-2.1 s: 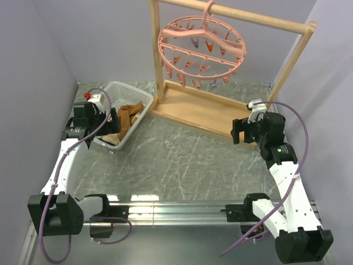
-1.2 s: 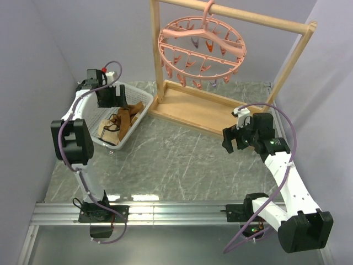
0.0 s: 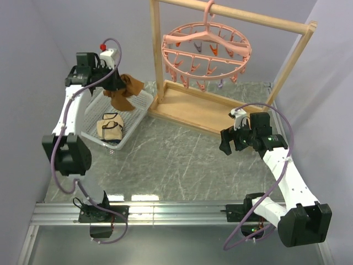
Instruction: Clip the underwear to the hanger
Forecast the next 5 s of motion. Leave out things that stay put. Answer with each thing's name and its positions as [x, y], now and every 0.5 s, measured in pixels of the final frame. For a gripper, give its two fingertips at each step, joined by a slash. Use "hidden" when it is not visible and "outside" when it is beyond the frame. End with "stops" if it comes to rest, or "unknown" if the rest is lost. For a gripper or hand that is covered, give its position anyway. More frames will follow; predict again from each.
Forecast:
brown underwear with cream waistband: [124, 92] [150, 139] [165, 163] [157, 152] [151, 148] [151, 147] [158, 147] [165, 155] [167, 158] stops
robot's left gripper: [125, 86]/[125, 86] [152, 124]/[152, 124] [170, 156]/[170, 157] [156, 134]/[159, 140] [158, 129]/[159, 142] [157, 149]/[157, 150] [170, 141]/[170, 141] [184, 158]/[188, 171] [176, 133]/[181, 143] [173, 134]/[177, 143] [173, 134]/[177, 142]
robot's right gripper: [220, 147]/[234, 139] [217, 149]/[229, 140] [217, 155]/[227, 145] [213, 157]/[220, 149] [209, 158]/[217, 151] [210, 157]/[218, 151] [215, 149]/[220, 147] [215, 150]/[220, 149] [209, 155]/[213, 154] [204, 165]/[207, 158] [195, 177]/[195, 166]

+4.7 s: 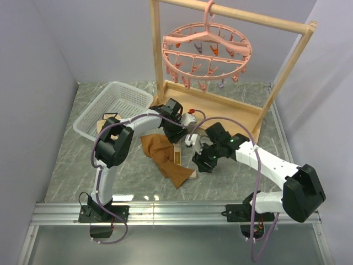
brown underwear with cream waistband: [167, 158] [167, 158] [165, 158] [173, 158] [171, 164] [174, 167] [176, 165] stops
robot's left gripper: [173, 134]/[177, 143] [173, 134]/[177, 142] [176, 137]/[176, 137] [159, 133]/[159, 133] [149, 141]/[149, 141] [152, 140]/[152, 140] [150, 131]/[157, 136] [153, 151]/[159, 154] [151, 155]/[158, 159] [146, 122]/[157, 136] [169, 99]/[181, 111]
robot's right gripper: [199, 171]/[202, 161] [192, 178]/[192, 168] [192, 168]/[192, 168] [207, 160]/[207, 160] [218, 165]/[218, 165] [209, 162]/[209, 162] [216, 152]/[215, 137] [199, 170]/[198, 160] [203, 179]/[202, 170] [196, 150]/[203, 131] [211, 108]/[229, 99]

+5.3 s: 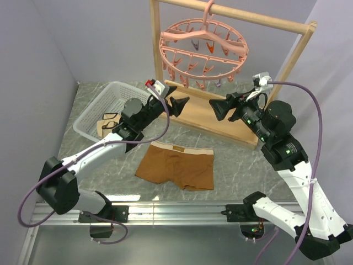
robot's left gripper: [177, 87]/[189, 97] [187, 80]/[195, 86] [190, 81]/[194, 84] [195, 87]/[198, 90] [195, 87]/[198, 90] [196, 87]/[199, 90] [189, 92]/[194, 97] [188, 95]/[194, 103] [191, 93]/[196, 98] [195, 90]/[196, 92] [191, 90]/[193, 93]
robot's right gripper: [211, 99]/[227, 94] [210, 96]/[222, 93] [207, 91]/[213, 89] [201, 91]/[205, 91] [199, 86]/[202, 87] [198, 84]/[201, 85] [198, 83]/[199, 84] [194, 84]/[196, 84] [192, 84]/[194, 84] [192, 84]/[194, 84] [191, 91]/[199, 90]

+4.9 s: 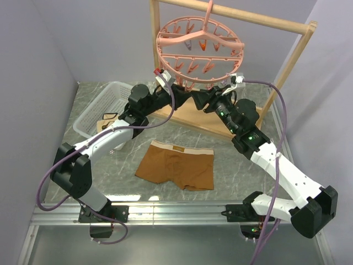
brown underwear with cream waistband: [177, 166] [177, 166] [177, 166] [177, 166] [177, 166] [177, 166] [177, 166] [176, 164] [177, 157] [179, 147] [182, 135]
robot's left gripper: [191, 91]/[193, 93] [192, 90]/[194, 93] [192, 91]/[194, 93] [188, 93]/[194, 100] [156, 121]/[164, 126] [148, 148]/[159, 149] [152, 145]/[165, 147] [155, 144]/[160, 144] [159, 145]/[159, 145] [171, 121]/[171, 121] [177, 110]/[177, 110]
robot's right gripper: [192, 91]/[200, 90] [186, 88]/[195, 88] [187, 83]/[193, 84] [191, 83]/[191, 83] stops

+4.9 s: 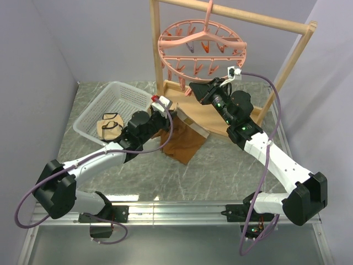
brown underwear with cream waistband: [181, 136] [187, 126] [190, 124] [191, 122] [191, 120] [191, 119] [186, 116] [179, 111] [179, 110] [181, 113] [183, 113]
robot's left gripper: [176, 112]/[176, 112] [181, 104]/[181, 104] [186, 100]/[186, 100] [187, 98]/[187, 98] [188, 98]/[188, 98] [189, 95]/[189, 95] [182, 97]/[182, 97] [165, 91]/[172, 94] [172, 96]/[180, 103] [198, 91]/[203, 95] [199, 93]/[205, 96]
robot's right gripper: [191, 83]/[192, 83] [191, 83]/[192, 83] [190, 83]/[191, 83] [191, 83]/[192, 83] [188, 83]/[192, 83] [183, 88]/[192, 87] [188, 100]/[199, 95] [210, 109]/[221, 104] [223, 103]/[232, 100] [223, 95]/[229, 92] [211, 93]/[218, 89]

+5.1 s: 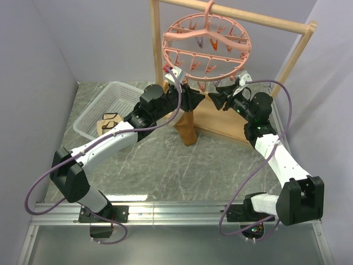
brown underwear with cream waistband: [183, 113] [185, 114] [184, 113] [181, 111] stops
robot's left gripper: [199, 92]/[204, 95] [200, 83]/[206, 85] [194, 79]/[200, 80] [186, 74]/[192, 75] [184, 74]/[191, 74] [184, 76]/[189, 76] [189, 86]/[196, 88] [196, 83]/[204, 86] [198, 80]/[207, 83] [199, 80]/[200, 80] [191, 77]/[191, 77]
robot's right gripper: [209, 93]/[216, 88] [207, 89]/[212, 85] [208, 96]/[213, 90] [208, 94]/[215, 88] [202, 86]/[208, 80] [200, 85]/[202, 82] [200, 85]/[202, 82] [199, 85]/[201, 82] [198, 86]/[201, 83] [198, 87]/[201, 84] [206, 88]/[212, 83]

